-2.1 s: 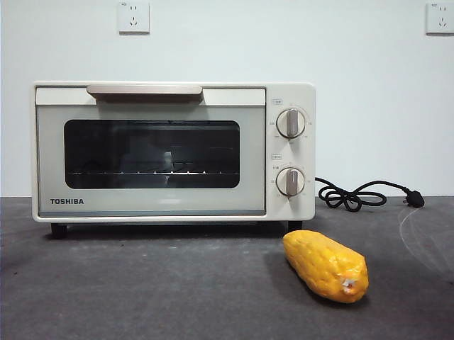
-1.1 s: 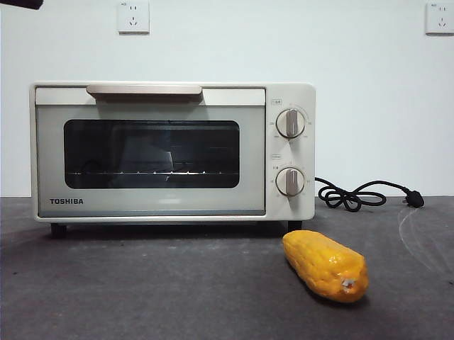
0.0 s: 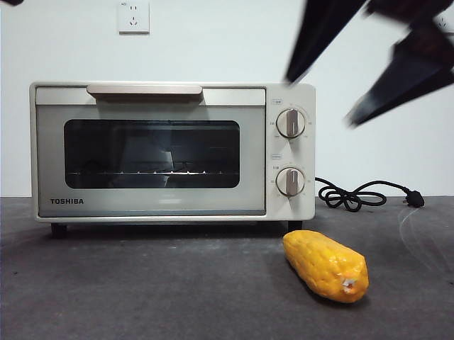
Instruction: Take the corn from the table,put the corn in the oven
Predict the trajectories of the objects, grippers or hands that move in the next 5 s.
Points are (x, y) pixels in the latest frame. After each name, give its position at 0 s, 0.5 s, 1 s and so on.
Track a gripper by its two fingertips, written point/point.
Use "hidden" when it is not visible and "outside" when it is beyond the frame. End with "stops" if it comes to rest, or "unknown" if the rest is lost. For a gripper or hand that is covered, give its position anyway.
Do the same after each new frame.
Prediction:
yellow corn cob: (326, 266) (326, 266) (303, 246) (280, 225) hidden hidden hidden hidden hidden (124, 62) (129, 144)
oven door with glass window: (151, 151) (151, 151) (151, 151) (151, 151) (151, 151) (151, 151) (143, 154) (142, 220) (142, 231) stops
left gripper: (16, 4)/(21, 1) (6, 17)/(8, 14) (30, 17)/(33, 13) (76, 32)/(80, 28) (133, 74)/(135, 72) (142, 87)/(146, 85) (135, 93)/(138, 90) (132, 68)/(137, 65) outside outside outside
right gripper: (289, 81)/(350, 123) (272, 211)/(341, 219) (262, 241)/(320, 232) (245, 223)/(291, 211) outside outside outside outside outside (99, 57)/(130, 45) (120, 157)/(133, 129)

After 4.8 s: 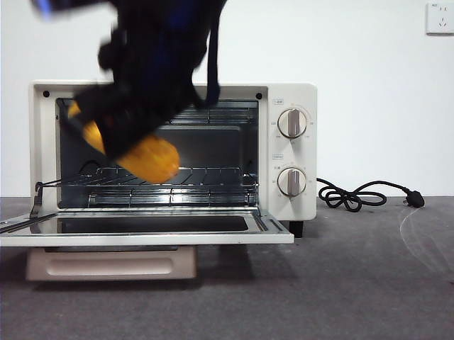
yellow corn cob: (128, 143) (132, 147) (148, 157) (157, 163) (153, 163) (147, 165) (146, 165) (146, 165) (146, 165) (147, 162) (154, 152)
oven door with glass window: (142, 230) (142, 230) (142, 230) (142, 230) (142, 230) (142, 230) (142, 230) (142, 230) (142, 230) (142, 222) (145, 179)
right gripper: (113, 156)/(129, 127) (131, 160)/(141, 132) (143, 171)/(154, 141) (136, 177)/(151, 138) (99, 148)/(130, 102) (141, 33)/(151, 32) (237, 16)/(243, 20) (300, 14)/(307, 19) (316, 16)/(323, 21) stops

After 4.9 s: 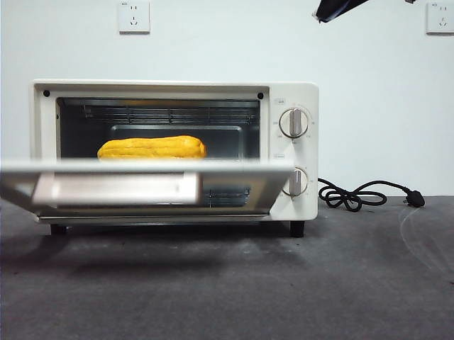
yellow corn cob: (152, 151) (161, 156) stops
oven door with glass window: (143, 187) (152, 151) stops
left gripper: outside (33, 120)/(34, 117) (38, 100)/(40, 97) (34, 19)/(36, 15) outside outside outside outside outside outside outside
right gripper: (316, 16)/(323, 21) (316, 16)/(323, 21) (316, 16)/(323, 20) (311, 15)/(319, 19) (311, 15)/(318, 19) (312, 16)/(319, 20) (318, 22)/(325, 27) (329, 34)/(337, 39) (333, 38)/(340, 43) (324, 33)/(331, 38) (319, 30)/(326, 35)

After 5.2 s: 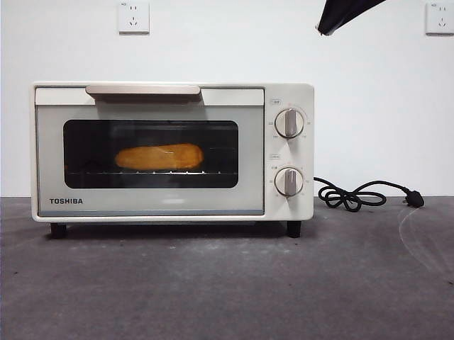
right gripper: (318, 29)/(325, 34) (319, 30)/(326, 35) (319, 30)/(326, 35) (319, 30)/(326, 35) (327, 30)/(334, 35) (358, 29)/(365, 34) outside outside outside outside outside

